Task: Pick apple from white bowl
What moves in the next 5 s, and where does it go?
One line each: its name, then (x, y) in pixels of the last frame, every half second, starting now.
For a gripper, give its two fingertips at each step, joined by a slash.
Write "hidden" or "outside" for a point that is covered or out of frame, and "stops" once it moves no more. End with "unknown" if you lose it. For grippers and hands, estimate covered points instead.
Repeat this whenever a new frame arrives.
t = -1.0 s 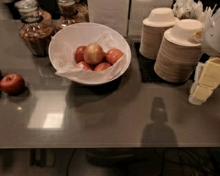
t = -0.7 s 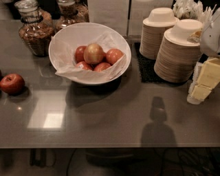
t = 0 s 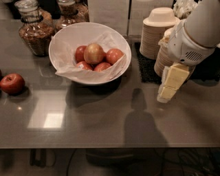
robot gripper with yellow fingers: (162, 100)/(159, 44) (145, 95)/(141, 39) (136, 89)/(131, 32) (123, 76)/(120, 21) (109, 64)/(110, 10) (100, 63)/(102, 13) (95, 63)/(100, 17) (93, 64)/(99, 21) (91, 65)/(98, 24) (91, 67)/(99, 27) (93, 68)/(101, 30)

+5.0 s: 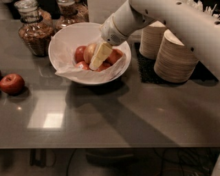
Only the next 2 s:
yellow-red apple: (93, 54) (94, 53) (95, 52) (95, 50) (95, 49)
robot gripper with yellow fingers: (93, 68)/(101, 30) (91, 65)/(97, 36) (91, 62)/(95, 41) (91, 60)/(95, 40) (92, 59)/(96, 38)

